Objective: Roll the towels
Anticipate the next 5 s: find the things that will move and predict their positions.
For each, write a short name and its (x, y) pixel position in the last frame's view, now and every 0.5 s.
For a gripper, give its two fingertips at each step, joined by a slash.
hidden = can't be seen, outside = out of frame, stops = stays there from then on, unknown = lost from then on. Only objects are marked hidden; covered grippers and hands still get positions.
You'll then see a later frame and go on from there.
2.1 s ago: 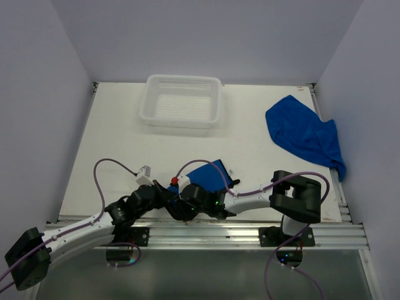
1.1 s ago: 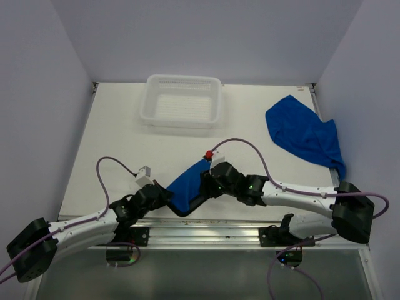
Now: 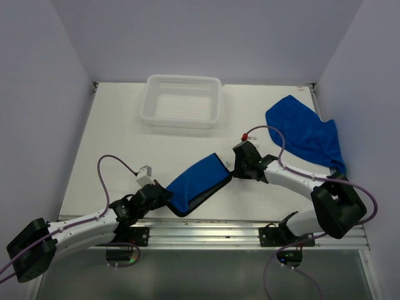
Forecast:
robot's left gripper: (171, 193)/(171, 193) (171, 193)/(171, 193) (171, 193)/(171, 193) (171, 193)/(171, 193) (172, 193)/(172, 193) (171, 193)/(171, 193) (172, 193)/(172, 193) (176, 183)/(176, 183) (174, 187)/(174, 187) (170, 192)/(170, 192) (170, 190)/(170, 190)
robot's right gripper: (236, 173)/(243, 174) (232, 168)/(240, 169) (234, 170)/(236, 170) (235, 165)/(235, 165) (238, 164)/(238, 164) (239, 163)/(240, 164) (233, 152)/(239, 152) (217, 163)/(223, 162) (211, 158)/(214, 157) (210, 160)/(214, 159) (218, 158)/(225, 156)

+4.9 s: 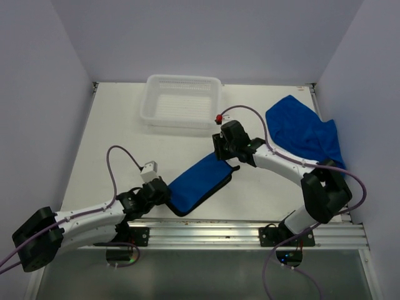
blue towel with black trim: (200, 183) (205, 181) (206, 176) (206, 175) (206, 175) (208, 175) (212, 175) (218, 175) (209, 176) (204, 178) (201, 179)
robot's left gripper: (170, 191)/(170, 191) (176, 183)/(176, 183) (177, 171)/(177, 171) (185, 161)/(187, 161) (180, 152)/(188, 152) (164, 137)/(184, 136) (152, 140)/(174, 140) (160, 164)/(180, 165) (172, 176)/(176, 176) (180, 180)/(180, 180) (183, 180)/(183, 180)
robot's right gripper: (215, 154)/(223, 152) (224, 175)/(229, 174) (232, 175)/(239, 174) (238, 169)/(247, 169) (233, 171)/(241, 171) (228, 173)/(234, 172) (235, 174)/(235, 174) (248, 169)/(248, 169) (227, 164)/(227, 164) (208, 169)/(208, 169) (197, 173)/(197, 172)

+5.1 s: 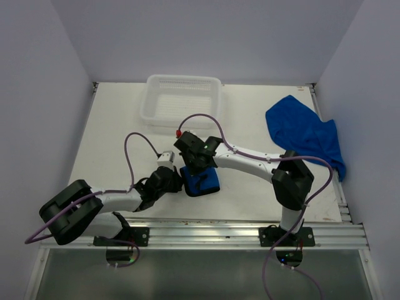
robot's left gripper: (184, 180)/(184, 180) (183, 180)/(183, 180) (180, 182)/(180, 182) (178, 183)/(178, 183) (173, 167)/(173, 167) (188, 164)/(188, 164) (191, 168)/(191, 168) (186, 175)/(186, 175) (186, 174)/(186, 174) (187, 173)/(187, 173) (189, 170)/(189, 170)
robot's right gripper: (193, 173)/(193, 172) (187, 178)/(192, 176) (186, 174)/(198, 169) (206, 171)/(211, 170) (214, 185)/(217, 184) (210, 175)/(217, 174) (211, 162)/(214, 161) (207, 167)/(210, 167) (206, 164)/(214, 162) (214, 177)/(225, 176) (212, 186)/(223, 187)

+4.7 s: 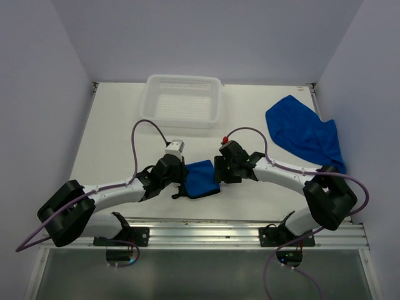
blue towel with black trim: (200, 180) (200, 180) (199, 180) (200, 180) (202, 181) (209, 183) (213, 184) (215, 183) stops
robot's left gripper: (188, 171)/(188, 171) (191, 169)/(191, 169) (202, 170)/(202, 170) (204, 174)/(204, 174) (206, 174)/(206, 174) (204, 168)/(208, 168) (209, 169)/(214, 169) (219, 159)/(229, 158) (221, 168)/(232, 165) (221, 172)/(233, 170) (223, 167)/(234, 165)
robot's right gripper: (214, 181)/(225, 181) (212, 186)/(220, 187) (213, 187)/(219, 187) (213, 188)/(217, 188) (214, 192)/(216, 192) (222, 193)/(222, 193) (231, 188)/(231, 188) (236, 187)/(236, 187) stops

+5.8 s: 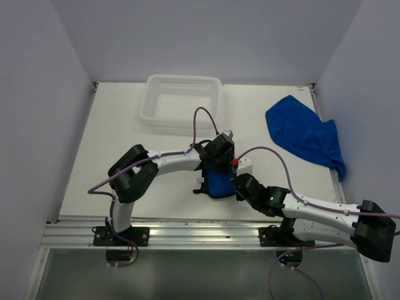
blue towel with black trim: (219, 180) (218, 181) (214, 184) (210, 184) (206, 185) (202, 186) (197, 187) (192, 190) stops
robot's left gripper: (228, 172)/(235, 172) (230, 170)/(232, 170) (223, 176)/(223, 176) (219, 176)/(219, 176) (215, 175)/(215, 175) (212, 176)/(212, 176) (208, 177)/(208, 177) (202, 181)/(203, 181) (200, 182)/(200, 182) stops
robot's right gripper: (235, 186)/(235, 186) (234, 187)/(234, 187) (229, 187)/(237, 184) (228, 185)/(231, 185) (221, 189)/(226, 190) (215, 190)/(223, 192) (212, 191)/(219, 193) (208, 192)/(215, 193) (203, 194)/(210, 195) (198, 197)/(203, 196) (205, 196)/(205, 196)

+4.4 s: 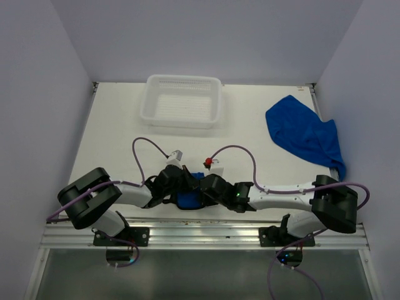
blue towel with black trim: (190, 191) (190, 191) (194, 195) (192, 197) (189, 199) (188, 200) (187, 201) stops
robot's left gripper: (200, 182)/(200, 182) (199, 181)/(199, 181) (199, 178)/(202, 177) (202, 178)/(202, 178) (194, 186)/(194, 186) (191, 186)/(191, 186) (190, 187)/(190, 187) stops
robot's right gripper: (197, 197)/(202, 196) (205, 197)/(205, 197) (212, 191)/(212, 191) (210, 197)/(211, 197) (203, 197)/(213, 192) (204, 195)/(211, 194) (199, 199)/(206, 198) (195, 204)/(203, 203) (194, 208)/(200, 206) (197, 208)/(208, 204) (201, 200)/(212, 198)

